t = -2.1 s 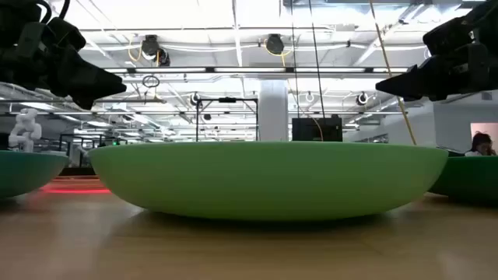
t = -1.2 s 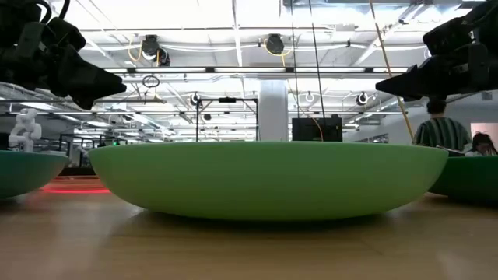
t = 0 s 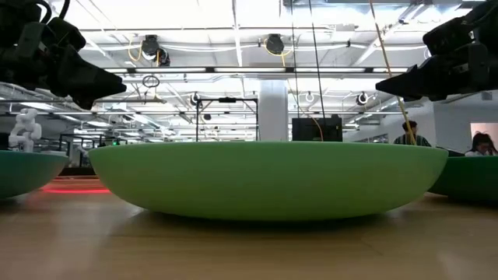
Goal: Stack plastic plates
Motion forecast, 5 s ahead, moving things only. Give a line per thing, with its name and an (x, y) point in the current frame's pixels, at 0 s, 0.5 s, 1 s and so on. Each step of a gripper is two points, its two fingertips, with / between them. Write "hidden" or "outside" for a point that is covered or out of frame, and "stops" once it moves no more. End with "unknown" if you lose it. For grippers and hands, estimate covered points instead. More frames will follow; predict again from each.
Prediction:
robot's left gripper: (125, 87)/(120, 81) (125, 87)/(120, 81) (128, 55)/(123, 45) (126, 31)/(123, 25) (124, 27)/(122, 20) (118, 13)/(111, 3) outside outside outside outside outside
robot's right gripper: (383, 92)/(379, 93) (383, 90)/(380, 94) (394, 18)/(388, 26) (350, 21)/(347, 28) (285, 21)/(285, 28) outside/(221, 3) (150, 11)/(153, 21) (106, 54)/(112, 63) (96, 113)/(103, 118) (102, 115)/(111, 121) (100, 73)/(112, 81)

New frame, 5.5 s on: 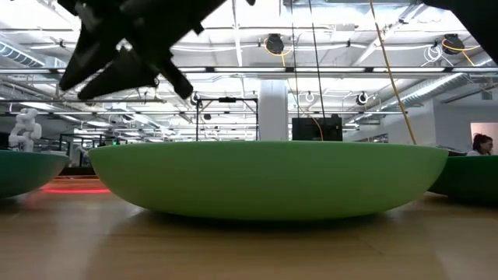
teal plastic plate: (28, 173) (28, 173) (28, 173) (28, 174) (29, 176) (32, 176) (35, 174) (58, 125) (85, 64) (110, 29) (132, 29)
robot's right gripper: (98, 93)/(110, 101) (94, 126)/(124, 138) (100, 134)/(128, 145) (101, 134)/(129, 143) (86, 169)/(117, 176) (82, 165)/(108, 172) (80, 157)/(82, 158) (47, 126)/(48, 126) (77, 70)/(78, 70) (155, 42)/(155, 42) (195, 45)/(195, 46)

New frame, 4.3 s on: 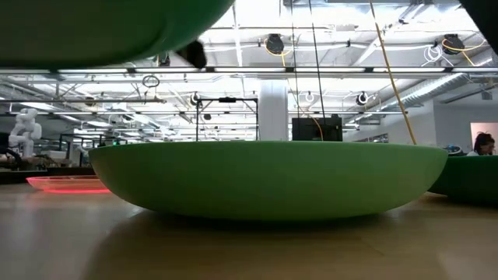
teal plastic plate: (101, 28) (124, 31) (144, 25) (232, 23) (267, 71) (270, 115) (270, 142) stops
robot's right gripper: (135, 51)/(135, 52) (181, 44)/(181, 44) (207, 29)/(207, 30) (249, 45)/(249, 46) (283, 105)/(283, 105) (285, 106)/(286, 109) (278, 96)/(280, 101) (290, 50)/(293, 58) outside outside outside

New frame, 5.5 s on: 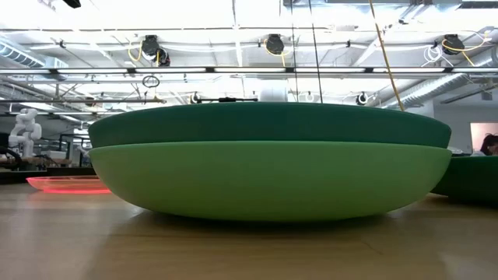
dark green plastic plate: (468, 180) (468, 180) (468, 180) (468, 180) (468, 180) (469, 165) (467, 143) (461, 126) (456, 112) (399, 86) (341, 61)
robot's right gripper: outside outside outside outside outside outside outside outside outside (451, 18)/(451, 19) (362, 7)/(362, 7)

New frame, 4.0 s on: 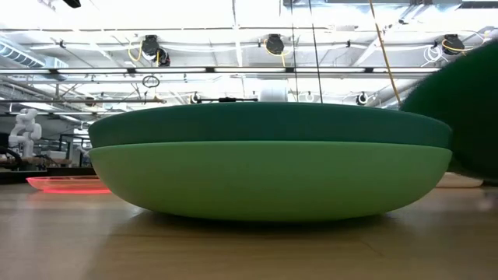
dark green plastic plate: (456, 112) (399, 86) (341, 61) (295, 44) (280, 48) (286, 62) (286, 82) (278, 109) (271, 131) stops
robot's right gripper: outside (451, 18)/(451, 19) (362, 7)/(362, 7) outside outside outside outside outside (266, 15)/(274, 25) (247, 45)/(255, 53) (249, 80)/(254, 85)

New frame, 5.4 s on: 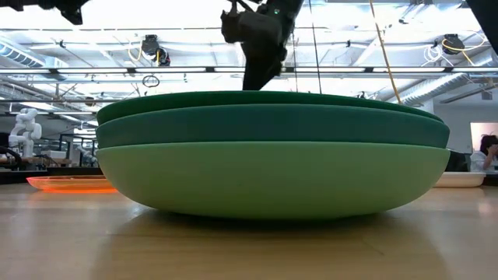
robot's left gripper: outside (104, 15)/(96, 3) (105, 15)/(97, 4) (106, 11)/(98, 0) (106, 11)/(98, 0) (106, 12)/(98, 1) (106, 11)/(98, 0) (107, 14)/(101, 4) (107, 15)/(101, 4) (113, 24)/(109, 11) (136, 45)/(136, 33)
robot's right gripper: (252, 96)/(254, 98) (257, 136)/(258, 135) (264, 152)/(267, 151) (263, 164)/(267, 162) (262, 177)/(265, 175) (261, 171)/(261, 171) (250, 127)/(250, 127) (252, 66)/(252, 66) (297, 26)/(296, 27) (312, 63)/(308, 65) (337, 68)/(315, 78)

